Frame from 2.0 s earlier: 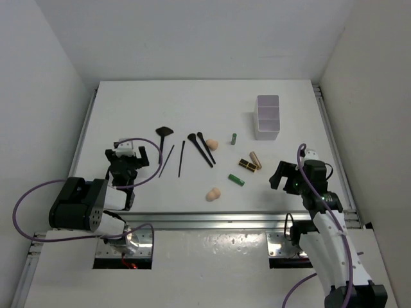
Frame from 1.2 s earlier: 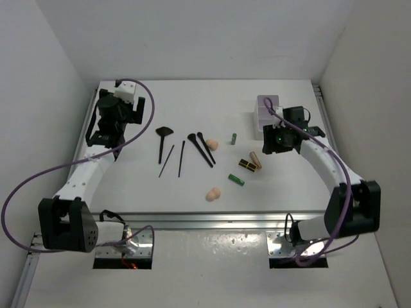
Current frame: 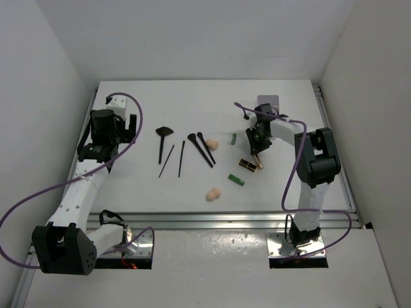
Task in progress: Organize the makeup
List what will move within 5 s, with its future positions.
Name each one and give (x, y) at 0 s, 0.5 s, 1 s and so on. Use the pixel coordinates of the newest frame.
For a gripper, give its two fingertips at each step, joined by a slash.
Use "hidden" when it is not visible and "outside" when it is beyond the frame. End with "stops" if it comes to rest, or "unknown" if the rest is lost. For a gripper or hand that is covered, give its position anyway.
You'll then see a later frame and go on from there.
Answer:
rose-gold lipstick tube: (258, 160) (264, 128) (268, 120) hidden hidden hidden hidden hidden hidden hidden hidden
black and gold lipstick: (248, 166) (248, 166) (248, 166) (248, 166) (248, 166) (248, 166) (248, 165) (257, 142) (268, 124) hidden hidden
robot's left gripper: (104, 127)/(129, 130) (112, 121)/(136, 125) (119, 108)/(142, 111) (117, 107)/(140, 111) (119, 113)/(142, 117) (114, 128)/(137, 132) (107, 130)/(131, 133) stops
robot's right gripper: (253, 154)/(256, 152) (260, 118)/(263, 117) (271, 105)/(275, 105) (269, 119)/(274, 119) (253, 117)/(269, 113) (242, 171)/(252, 163) (243, 168)/(249, 163) (247, 152)/(251, 149) (269, 113)/(273, 114) (271, 116)/(275, 117) (268, 119)/(277, 122)

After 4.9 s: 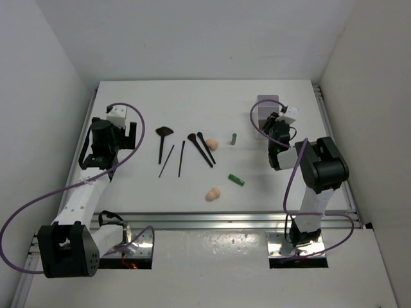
robot's left gripper: (106, 131)/(130, 135) (111, 129)/(134, 135) (122, 129)/(143, 136) (118, 129)/(140, 136) (117, 129)/(139, 136) (117, 129)/(139, 137) (118, 131)/(140, 138) (119, 131)/(140, 138) (123, 131)/(144, 139) (123, 136)/(143, 144) (122, 139)/(143, 146)
robot's right gripper: (270, 117)/(276, 120) (263, 118)/(277, 120) (227, 130)/(242, 125) (231, 139)/(242, 135) (233, 136)/(235, 135) (263, 111)/(267, 111) (266, 124)/(271, 125) (250, 120)/(265, 116) (230, 170)/(238, 162) (232, 182)/(238, 176) (231, 168)/(233, 167)

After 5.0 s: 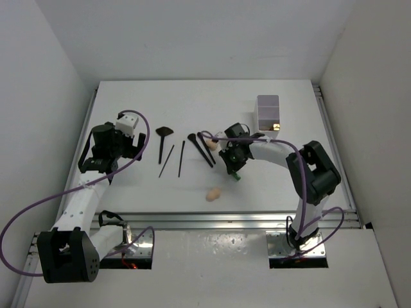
bright green tube: (234, 174) hidden hidden hidden hidden hidden hidden (265, 125) stops
black fan brush: (163, 142) (163, 142) (163, 142) (163, 142) (163, 142) (161, 142) (157, 142) hidden (249, 69) (260, 81) (267, 85)
robot's left gripper: (122, 139)/(142, 146) (122, 140)/(143, 147) (123, 135)/(143, 142) (125, 136)/(144, 143) (144, 125)/(161, 131) (155, 139)/(165, 143) (158, 140)/(160, 140) (151, 102)/(152, 103) (229, 61)/(230, 62) (265, 89)/(266, 90) (266, 86)/(268, 87)
robot's right gripper: (231, 171)/(232, 169) (260, 110)/(263, 110) (265, 115)/(267, 115) (261, 119)/(269, 119) (255, 117)/(271, 116) (253, 125)/(269, 123) (259, 126)/(276, 124) (273, 146)/(289, 147) (275, 152)/(291, 153) (278, 159)/(294, 159) (277, 162)/(294, 161)

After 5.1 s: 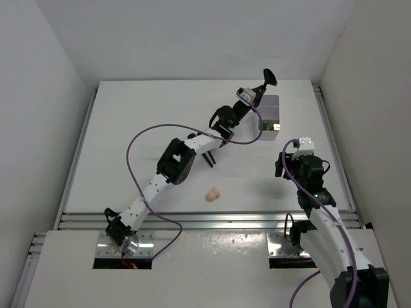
black fan brush: (266, 84) (271, 87) (272, 88) (268, 97) (280, 115) (280, 116) (280, 116) (280, 116) (280, 116) hidden hidden
large black powder brush: (200, 150) (200, 150) (200, 150) (200, 150) (200, 150) (200, 150) (200, 150) (198, 150) (200, 143) (246, 79) (278, 89)
robot's left gripper: (264, 87)/(265, 88) (269, 91)/(270, 92) (271, 93)/(272, 94) (266, 100)/(268, 101) (251, 97)/(260, 108) (171, 71)/(186, 80) (114, 127)/(132, 129) (113, 132)/(129, 132) (124, 139)/(139, 142) (139, 141)/(152, 147) (147, 144)/(159, 151)
robot's right gripper: (276, 162)/(292, 161) (276, 163)/(292, 162) (277, 162)/(293, 160) (278, 163)/(294, 160) (273, 154)/(293, 150) (220, 142)/(230, 136) (194, 152)/(202, 146) (194, 148)/(197, 144) (192, 145)/(193, 144) (248, 72)/(250, 72) (286, 86)/(289, 87)

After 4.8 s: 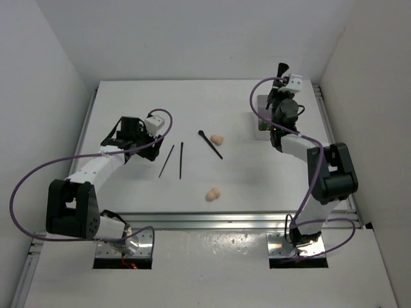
large black powder brush: (276, 85) (280, 96) (278, 97) hidden hidden hidden (274, 107) stops
very thin black liner brush: (166, 161) (166, 161) (166, 161) (166, 161) (166, 161) (166, 161) (167, 162) (163, 146) (193, 102) (239, 83) (263, 92)
robot's left gripper: (147, 146)/(159, 153) (147, 144)/(159, 151) (147, 144)/(159, 150) (147, 147)/(159, 153) (160, 148)/(169, 155) (169, 151)/(177, 156) (174, 154)/(174, 154) (166, 147)/(166, 147) (184, 87)/(184, 87) (251, 65)/(251, 65) (271, 88)/(271, 88)
robot's right gripper: (277, 81)/(280, 81) (283, 92)/(285, 93) (278, 95)/(280, 96) (273, 96)/(281, 99) (270, 90)/(283, 94) (260, 98)/(277, 97) (269, 111)/(287, 109) (273, 126)/(290, 124) (270, 146)/(286, 144) (277, 151)/(293, 151) (284, 159)/(300, 158)

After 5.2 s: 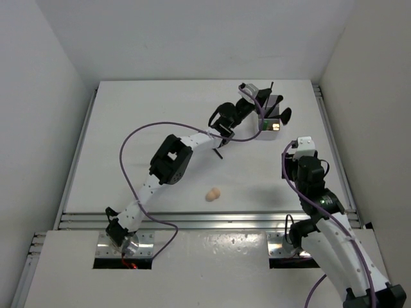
very thin black liner brush: (268, 98) (267, 109) (268, 112) hidden (268, 112) (268, 112) (268, 112) (268, 112) (268, 112) hidden hidden
slim black eyeshadow brush: hidden hidden (181, 160) (181, 160) (181, 160) (181, 161) (185, 163) (196, 150) (234, 92) (266, 84) (265, 100)
robot's left gripper: (272, 90)/(272, 90) (263, 106)/(271, 113) (230, 59)/(242, 69) (131, 107)/(147, 109) (114, 139)/(131, 137) (112, 145)/(130, 143) (112, 145)/(130, 143) (112, 148)/(130, 145) (115, 153)/(131, 149) (119, 142)/(135, 139) (120, 143)/(136, 140)
robot's right gripper: (286, 163)/(302, 161) (285, 162)/(305, 159) (262, 147)/(280, 140) (213, 134)/(221, 129) (179, 149)/(191, 144) (180, 153)/(188, 151) (185, 157)/(186, 157) (185, 145)/(186, 145) (253, 74)/(253, 74) (273, 80)/(273, 80) (270, 98)/(270, 98)

